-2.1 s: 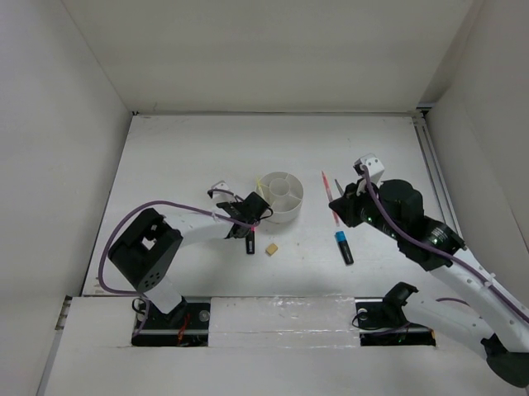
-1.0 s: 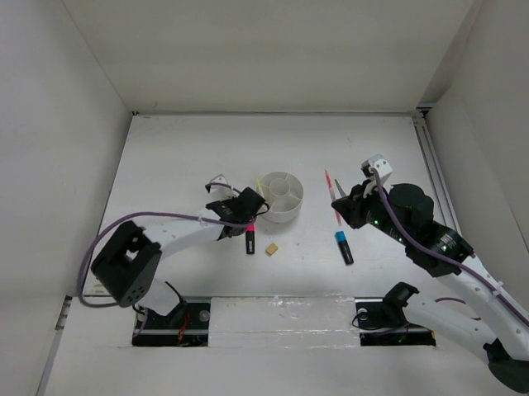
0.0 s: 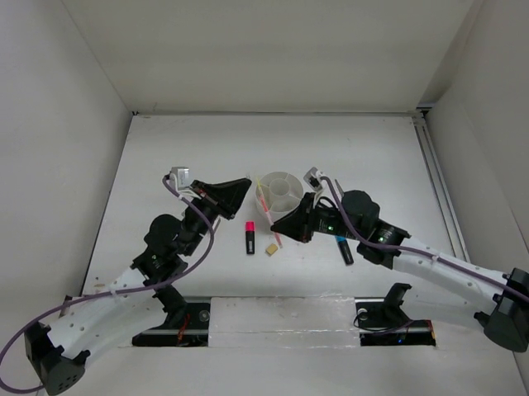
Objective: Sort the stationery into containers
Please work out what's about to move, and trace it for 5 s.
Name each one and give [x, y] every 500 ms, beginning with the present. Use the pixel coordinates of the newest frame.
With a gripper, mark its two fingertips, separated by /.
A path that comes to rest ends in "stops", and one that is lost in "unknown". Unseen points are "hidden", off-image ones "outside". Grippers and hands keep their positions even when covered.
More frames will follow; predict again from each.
orange highlighter pen: [270, 221] [267, 220] [263, 219] [260, 218] stops
robot's right gripper: [271, 227]/[271, 226] [261, 227]/[261, 226] [260, 227]/[260, 226] [260, 225]/[260, 224] stops

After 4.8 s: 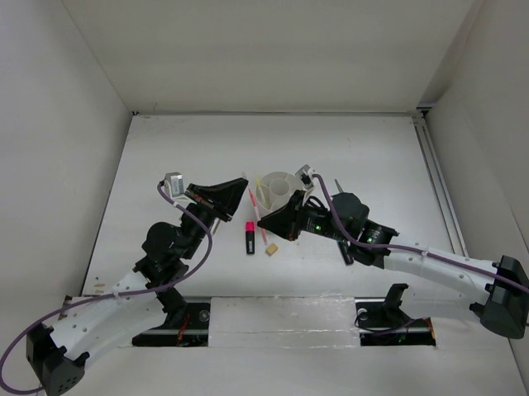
orange highlighter pen: [257, 216] [257, 216] [257, 216] [257, 215] [258, 213] [258, 211] [260, 211] [262, 210] [261, 211] [257, 209] [253, 196]
clear pen cap: [246, 178] [246, 178] [247, 178] [249, 179] [250, 180] [251, 181] [254, 181] [256, 182] [257, 183] [254, 182] [252, 174]
robot's left gripper: [243, 178]/[245, 178] [244, 178]/[245, 178] [246, 178]/[247, 178] [247, 179]/[248, 179] [248, 180]/[249, 180] [250, 181]/[251, 181] [253, 180]/[254, 181] [257, 184]/[258, 185] [259, 185]/[260, 186] [254, 185]/[255, 186] [244, 183]/[263, 198]
robot's right gripper: [258, 221]/[258, 220] [257, 221]/[258, 220] [257, 221]/[257, 220] [258, 218]/[258, 217] [258, 216]/[259, 215] [256, 214]/[257, 213] [254, 210]/[255, 209] [261, 210]/[262, 210] [260, 212]/[261, 211] [255, 214]/[256, 213] [252, 204]/[252, 202]

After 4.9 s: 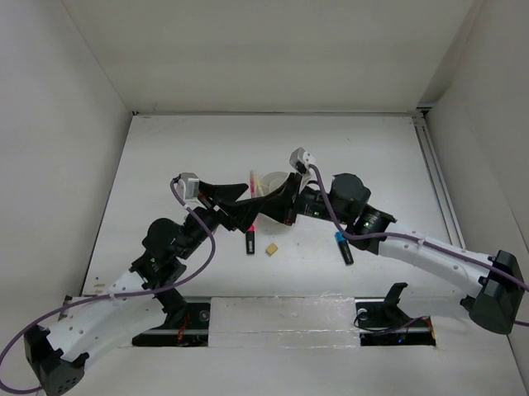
orange highlighter pen: [253, 199] [255, 188] [257, 185] [259, 183] [262, 183] [265, 189] stops
clear pen cap: [252, 177] [250, 168] [252, 165] [254, 163] [257, 163] [261, 173] stops
robot's left gripper: [246, 184]/[264, 196] [216, 184]/[237, 188] [206, 189]/[229, 187] [208, 190]/[231, 188] [208, 190]/[231, 188] [208, 190]/[231, 188] [202, 204]/[226, 192] [196, 215]/[222, 199] [195, 211]/[223, 197] [225, 217]/[254, 209] [231, 214]/[259, 208]
robot's right gripper: [252, 205]/[253, 204] [255, 191]/[256, 190] [261, 184]/[262, 183] [258, 185]/[259, 184] [260, 186]/[262, 184] [257, 196]/[268, 186] [268, 188]/[290, 171] [307, 193]/[336, 186] [307, 205]/[335, 200] [320, 233]/[347, 235] [329, 240]/[353, 244]

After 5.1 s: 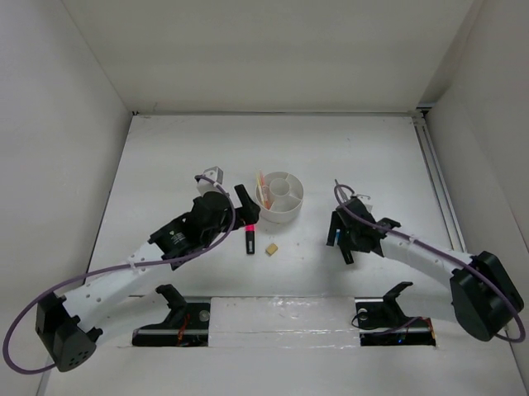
blue-capped black highlighter: [344, 247] [337, 224] [331, 200] [313, 175] [296, 162] [284, 154] [285, 158] [292, 163] [292, 168] [292, 175] [292, 184]
robot's right gripper: [330, 241]/[353, 245] [337, 241]/[345, 242] [327, 201]/[335, 201] [308, 167]/[314, 163] [291, 159]/[294, 154] [280, 154]/[282, 148] [281, 157]/[282, 152] [289, 164]/[291, 160] [289, 170]/[290, 165] [288, 172]/[290, 167] [288, 177]/[292, 168]

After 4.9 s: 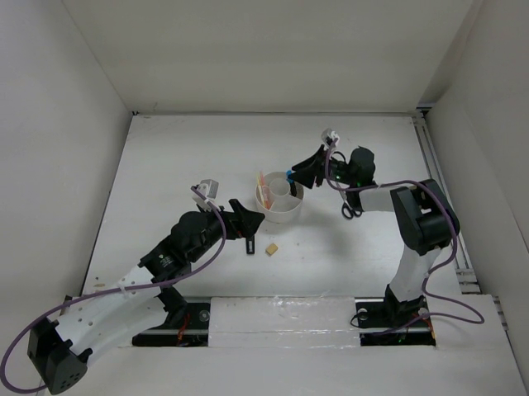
pink-capped black highlighter: [250, 238] [250, 238] [250, 238] [250, 238] [250, 238] [249, 239] [246, 242] [248, 225] [249, 212] [252, 213] [254, 215]
robot's left gripper: [239, 213]/[263, 214] [237, 216]/[262, 215] [233, 234]/[260, 229] [231, 236]/[259, 230] [234, 241]/[254, 237] [243, 239]/[252, 237] [242, 243]/[248, 242] [247, 221]/[253, 221] [247, 210]/[252, 211] [249, 212]/[255, 213] [252, 214]/[258, 216]
robot's right gripper: [288, 176]/[292, 168] [292, 175]/[299, 156] [300, 166]/[322, 157] [302, 180]/[327, 171] [305, 181]/[330, 172] [307, 180]/[332, 171] [306, 181]/[331, 171] [284, 191]/[301, 179] [249, 210]/[264, 200] [247, 203]/[261, 195] [244, 198]/[254, 192]

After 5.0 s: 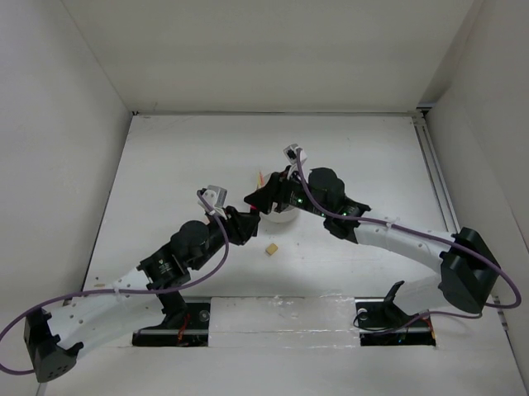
pink-capped black highlighter: [254, 215] [253, 215] [268, 194] [283, 173] [292, 170] [295, 174] [297, 183] [298, 190] stops
robot's left gripper: [252, 214]/[258, 216] [250, 213]/[256, 214] [240, 209]/[263, 215] [240, 214]/[266, 222] [243, 217]/[268, 225] [245, 218]/[270, 227] [246, 218]/[270, 227] [245, 217]/[270, 226] [229, 220]/[256, 220] [215, 223]/[243, 213] [245, 237]/[272, 240]
robot's right gripper: [244, 198]/[254, 192] [247, 200]/[250, 198] [246, 198]/[248, 197] [277, 161]/[279, 159] [292, 160]/[293, 158] [290, 165]/[291, 162] [289, 179]/[293, 173] [288, 176]/[298, 156] [277, 189]/[297, 173] [273, 225]/[293, 210] [302, 209]/[328, 201]

